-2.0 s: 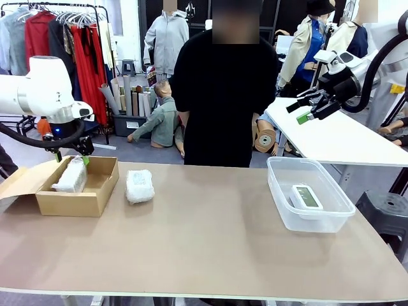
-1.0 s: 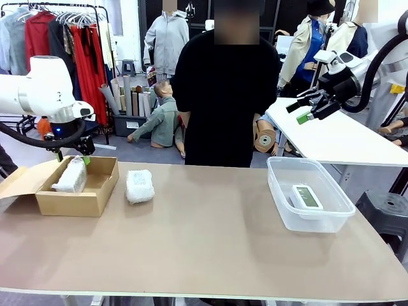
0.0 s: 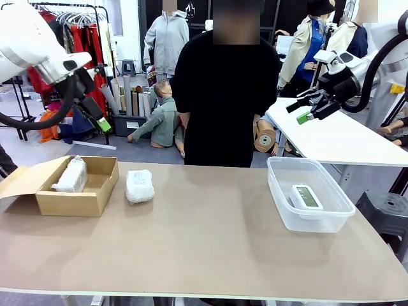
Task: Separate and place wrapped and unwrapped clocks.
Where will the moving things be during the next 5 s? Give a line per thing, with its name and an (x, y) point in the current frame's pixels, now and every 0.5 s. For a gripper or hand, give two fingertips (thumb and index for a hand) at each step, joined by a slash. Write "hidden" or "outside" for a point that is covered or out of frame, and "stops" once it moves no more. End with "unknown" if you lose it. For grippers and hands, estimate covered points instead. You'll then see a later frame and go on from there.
hand on the left: outside outside outside outside outside outside outside (169, 151)/(164, 156) (158, 142)/(150, 152) (156, 141)/(146, 154) (157, 142)/(148, 155)
robot's left gripper: (107, 130)/(99, 126) (108, 118)/(107, 110) (100, 122)/(106, 111) (100, 126)/(106, 114) stops

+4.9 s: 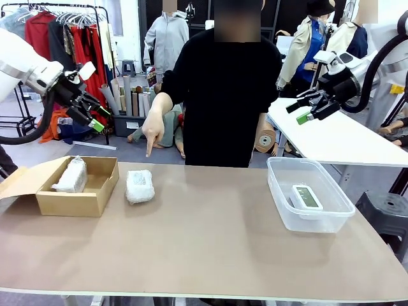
hand on the left: (157, 142)/(148, 156) (156, 140)/(147, 152) (157, 140)/(149, 151) (157, 137)/(147, 147) (159, 136)/(149, 145) stops
robot's left gripper: (102, 129)/(108, 116) (102, 129)/(108, 116) (102, 129)/(108, 116) (108, 124)/(108, 115) (127, 144)/(121, 133) (132, 153)/(126, 141) (132, 152)/(126, 141) (143, 159)/(127, 151) (155, 164)/(131, 160) (150, 163)/(126, 159) (151, 164)/(126, 161)

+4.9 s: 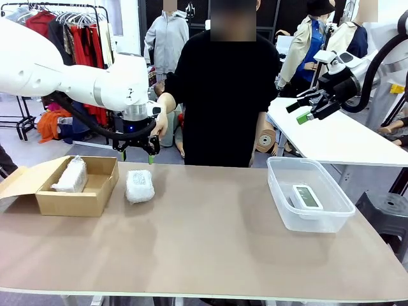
bubble-wrapped clock: (140, 186) (140, 186) (140, 186) (140, 186) (140, 186) (141, 187) (141, 187) (142, 185) (145, 166) (144, 138) (145, 122)
hand on the left: (160, 138)/(150, 147) (160, 138)/(151, 146) (167, 142)/(159, 149) (177, 150)/(172, 153) (186, 156)/(183, 159) (187, 156)/(185, 159) (186, 155)/(184, 158) (186, 149)/(186, 154) outside outside outside
robot's left gripper: (151, 163)/(126, 160) (157, 172)/(131, 171) (155, 175)/(130, 175) (152, 180)/(127, 180) (151, 183)/(126, 184) (152, 187)/(128, 188) (150, 189)/(129, 190) (151, 187)/(131, 187) (157, 170)/(135, 169) (159, 142)/(137, 139) (161, 125)/(138, 121)

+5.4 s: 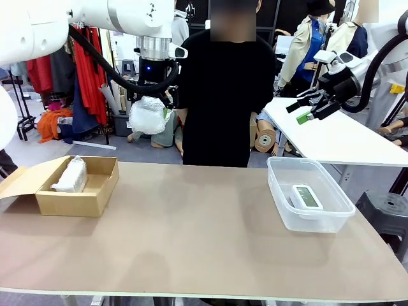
bubble-wrapped clock: (147, 115) (148, 117) (148, 117) (140, 123) (130, 130) (121, 138) (103, 145) (93, 150) (92, 150) (91, 153) (87, 161)
robot's left gripper: (164, 121)/(141, 116) (164, 122)/(142, 118) (164, 122)/(142, 118) (164, 122)/(142, 118) (155, 126)/(133, 121) (138, 141)/(115, 136) (116, 147)/(92, 143) (107, 151)/(83, 147) (105, 151)/(81, 148) (106, 154)/(83, 150) (100, 164)/(77, 160)

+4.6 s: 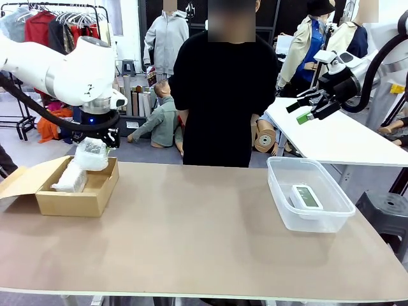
bubble-wrapped clock: (91, 154) (85, 163) (85, 171) (86, 173) (88, 175) (90, 175) (91, 174) (92, 176) stops
robot's left gripper: (105, 156)/(82, 152) (99, 165)/(77, 161) (99, 173)/(77, 167) (100, 175)/(79, 170) (103, 177)/(82, 173) (104, 175)/(83, 171) (105, 174)/(85, 170) (107, 175)/(86, 171) (107, 179)/(87, 175) stops

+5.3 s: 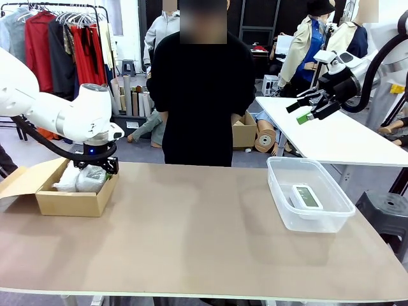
robot's left gripper: (106, 181)/(85, 177) (108, 179)/(84, 175) (109, 174)/(85, 170) (108, 168)/(83, 164) (109, 170)/(84, 166) (109, 170)/(84, 166) (106, 167)/(81, 163) (110, 150)/(88, 146) (122, 134)/(114, 128) (123, 127)/(122, 114) (124, 129)/(122, 117)

